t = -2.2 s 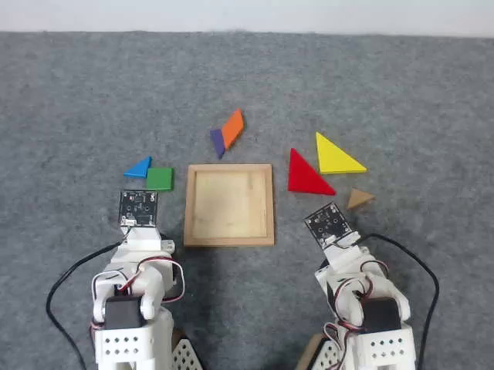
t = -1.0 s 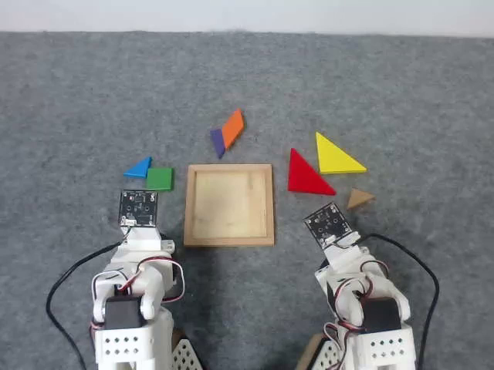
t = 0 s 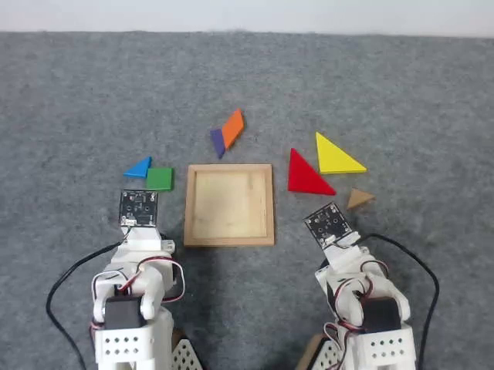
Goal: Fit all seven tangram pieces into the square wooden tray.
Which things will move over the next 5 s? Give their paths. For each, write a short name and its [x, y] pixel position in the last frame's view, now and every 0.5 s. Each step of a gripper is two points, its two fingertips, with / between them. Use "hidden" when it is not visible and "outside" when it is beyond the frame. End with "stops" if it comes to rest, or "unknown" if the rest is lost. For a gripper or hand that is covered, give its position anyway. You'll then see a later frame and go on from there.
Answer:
left gripper: [145, 247]/[151, 247] [146, 246]/[152, 246] [122, 205]/[128, 205] [103, 171]/[110, 171] [108, 172]/[117, 174] [144, 162]/[154, 166] [199, 140]/[211, 143] [261, 160]/[276, 165] [278, 171]/[300, 165] [287, 179]/[311, 168] [288, 177]/[313, 166]
right gripper: [333, 260]/[339, 257] [333, 260]/[339, 257] [332, 254]/[337, 251] [314, 243]/[320, 240] [307, 247]/[312, 244] [318, 248]/[324, 245] [337, 245]/[343, 244] [372, 240]/[378, 240] stops

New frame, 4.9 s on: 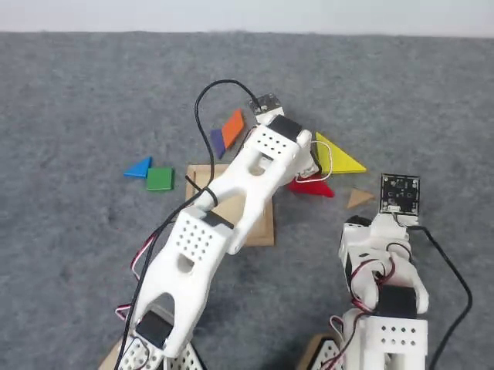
large red triangle: [306, 178] [306, 180] [308, 185] [309, 187] [314, 187] [318, 188] [322, 188] [324, 190] [320, 194] [307, 210] [227, 198]
large yellow triangle: [335, 158] [335, 158] [335, 158] [335, 158] [336, 158] [337, 158] [341, 158] [344, 159] stops
left gripper: [287, 177]/[313, 166] [290, 179]/[314, 168] [295, 183]/[319, 175] [299, 184]/[322, 179] [304, 185]/[324, 181] [310, 186]/[326, 184] [317, 187]/[327, 186] [319, 188]/[329, 188] [316, 192]/[325, 193] [303, 207]/[313, 210] [223, 196]/[232, 196]
right gripper: [374, 240]/[380, 240] [374, 238]/[380, 238] [374, 236]/[380, 236] [374, 236]/[380, 236] [374, 235]/[380, 235] [376, 234]/[382, 234] [381, 233]/[387, 234] [384, 232]/[390, 233] stops

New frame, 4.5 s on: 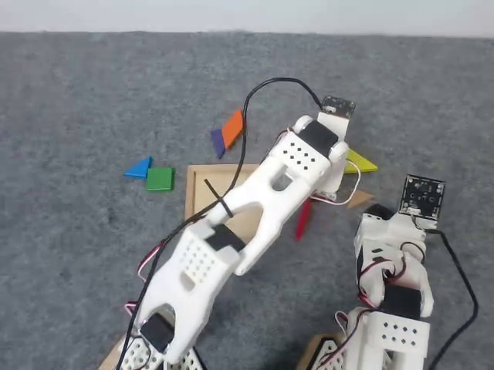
large red triangle: [307, 210] [227, 198] [183, 191] [194, 192] [193, 198] [194, 196] [194, 200] [194, 201] [193, 205] hidden hidden
left gripper: [303, 207]/[313, 210] [223, 196]/[232, 196] [179, 189]/[188, 188] [190, 190]/[199, 189] [188, 197]/[198, 196] [189, 194]/[198, 194] [189, 198]/[198, 197] [188, 198]/[199, 197] [186, 199]/[201, 199] [201, 202]/[215, 203] [215, 206]/[228, 207]

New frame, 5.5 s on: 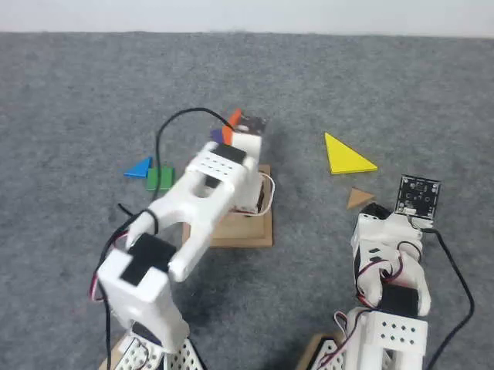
large yellow triangle: [345, 159] [345, 159] [345, 159] [345, 159] [345, 159] hidden hidden hidden hidden [341, 162] [313, 167]
left gripper: [230, 209]/[242, 210] [219, 206]/[230, 207] [209, 208]/[220, 210] [186, 216]/[198, 217] [156, 225]/[167, 226] [147, 230]/[158, 231] [147, 232]/[157, 233] [147, 232]/[157, 233] [147, 232]/[157, 233] [145, 233]/[155, 233] [140, 235]/[150, 235]
right gripper: [384, 233]/[391, 234] [383, 233]/[390, 234] [373, 214]/[380, 213] [354, 182]/[365, 176] [339, 165]/[354, 151] [335, 171]/[351, 151] [335, 173]/[350, 152] [336, 173]/[349, 152] [341, 173]/[352, 151] [336, 173]/[346, 152] [309, 179]/[317, 158]

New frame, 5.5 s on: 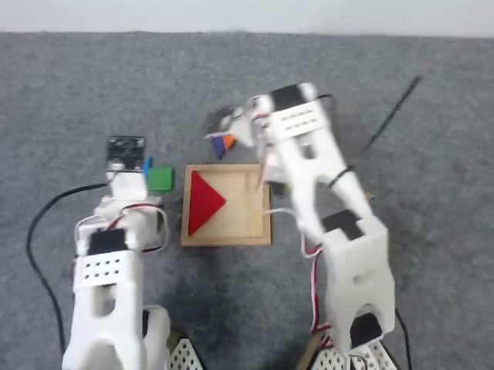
large yellow triangle: [284, 172] hidden hidden [230, 178] [229, 177] [229, 178] stops
left gripper: [135, 237]/[145, 237] [111, 244]/[121, 243] [113, 244]/[123, 242] stops
right gripper: [282, 185]/[288, 163] [244, 197]/[245, 174] [232, 196]/[232, 174] [227, 190]/[230, 168] [221, 185]/[227, 164] [217, 172]/[228, 157] [217, 174]/[227, 161] [212, 181]/[221, 169] [242, 144]/[252, 133] [285, 170]/[296, 162] [328, 195]/[339, 191]

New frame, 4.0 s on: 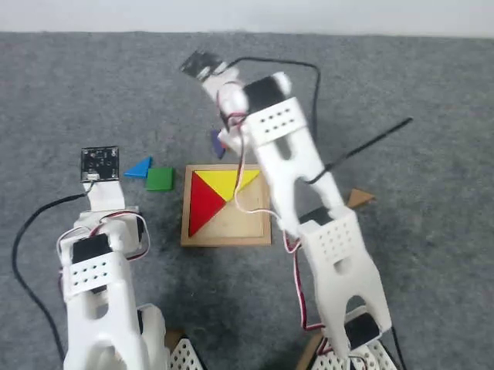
small tan triangle: [358, 198] [358, 198] [358, 198] [358, 198] hidden [358, 198] [358, 198] [358, 199] [358, 199] [352, 201] [346, 203]
right gripper: [242, 144]/[252, 133] [285, 170]/[296, 162] [328, 195]/[339, 191] [370, 220]/[383, 220] [368, 205]/[382, 211] [360, 188]/[376, 200] [354, 186]/[370, 202] [353, 187]/[368, 203] [354, 189]/[368, 203] [332, 185]/[348, 196] [327, 185]/[345, 195]

